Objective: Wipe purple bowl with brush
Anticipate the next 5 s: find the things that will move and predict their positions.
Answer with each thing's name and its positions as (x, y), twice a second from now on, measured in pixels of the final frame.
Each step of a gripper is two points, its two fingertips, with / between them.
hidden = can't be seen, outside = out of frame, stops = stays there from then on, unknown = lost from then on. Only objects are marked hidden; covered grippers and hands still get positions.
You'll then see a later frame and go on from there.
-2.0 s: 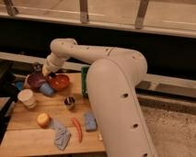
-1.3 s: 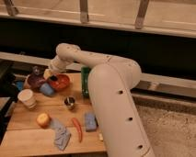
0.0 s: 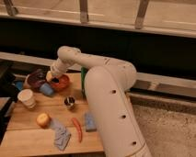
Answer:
black-handled dish brush: (47, 77) (42, 79) (45, 81) (46, 79) (41, 79) (42, 81) (46, 79) (40, 79) (40, 80) (42, 78) (43, 77)
robot's right gripper: (51, 79)/(52, 79) (44, 81)/(45, 80) (49, 85)/(50, 84) (51, 82)/(52, 81) (44, 81)/(45, 80) (46, 85)/(47, 85) (51, 82)/(52, 82) (44, 82)/(46, 81) (45, 85)/(46, 85) (48, 81)/(50, 81) (48, 80)/(49, 80)

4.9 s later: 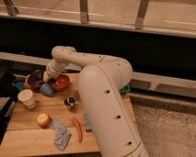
black-handled dish brush: (43, 76) (42, 79) (48, 81) (49, 78) (45, 78) (49, 79) (53, 75) (46, 75) (45, 78) (42, 78) (42, 77)
purple bowl: (37, 81) (37, 81) (40, 80) (43, 80) stops
robot's right gripper: (48, 80)/(50, 79) (45, 82)/(47, 82) (53, 84)/(54, 84) (56, 81)/(57, 80) (49, 80)/(50, 80) (54, 84)/(55, 83) (58, 78)/(59, 78) (50, 79)/(51, 79) (51, 81)/(52, 81) (52, 76)/(53, 76) (45, 82)/(47, 82)

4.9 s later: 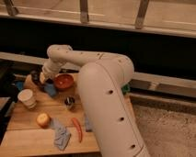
black-handled dish brush: (40, 77) (48, 79) (47, 78) (44, 79) (47, 79) (44, 78) (45, 79) (45, 78) (42, 77) (43, 76) (44, 76)
robot's right gripper: (46, 81)/(47, 80) (53, 85)/(54, 84) (55, 80)/(56, 80) (47, 83)/(48, 83) (53, 83)/(54, 83) (49, 81)/(50, 80) (49, 84)/(50, 83) (54, 80)/(55, 80) (47, 81)/(48, 81) (52, 85)/(53, 85) (55, 79)/(56, 79)

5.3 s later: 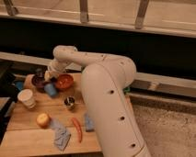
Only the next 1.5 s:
black-handled dish brush: (45, 76) (43, 81) (53, 79) (46, 77)
robot's right gripper: (50, 79)/(51, 79) (47, 84)/(48, 84) (57, 81)/(58, 81) (51, 80)/(52, 80)

